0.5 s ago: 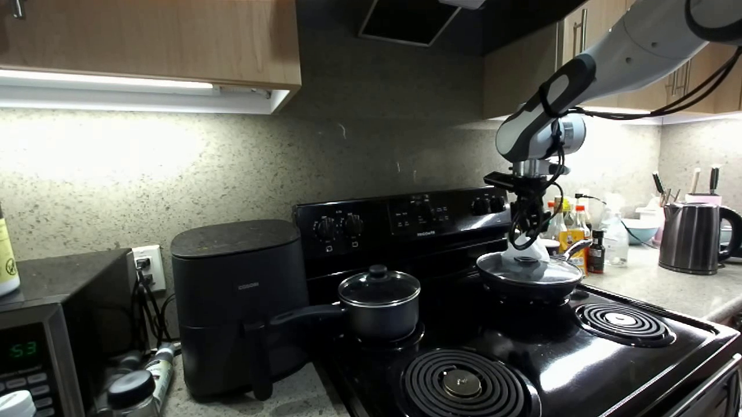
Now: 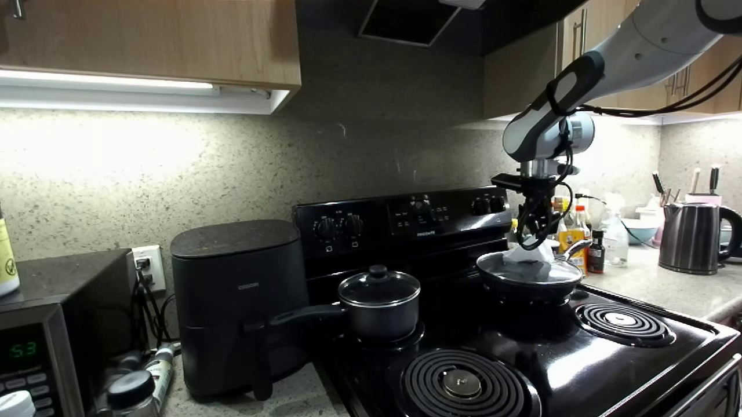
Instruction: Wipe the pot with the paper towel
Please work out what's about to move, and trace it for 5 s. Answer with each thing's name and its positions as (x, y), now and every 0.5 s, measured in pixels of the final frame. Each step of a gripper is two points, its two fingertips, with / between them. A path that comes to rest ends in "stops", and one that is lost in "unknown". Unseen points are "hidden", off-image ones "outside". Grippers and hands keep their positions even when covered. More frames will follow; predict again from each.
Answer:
white paper towel: (530, 253) (531, 257) (532, 262) (533, 266) (525, 275) (514, 286) (499, 300) (484, 314) (487, 316) stops
gripper: (538, 242)/(537, 241) (535, 257)/(534, 257) (552, 282)/(550, 282) (557, 279)/(554, 279) (529, 283)/(527, 283) (515, 287)/(513, 287) (498, 291)/(495, 292) (479, 294)/(476, 294) (509, 302)/(506, 302) (509, 308)/(507, 308) (498, 305)/(496, 305)

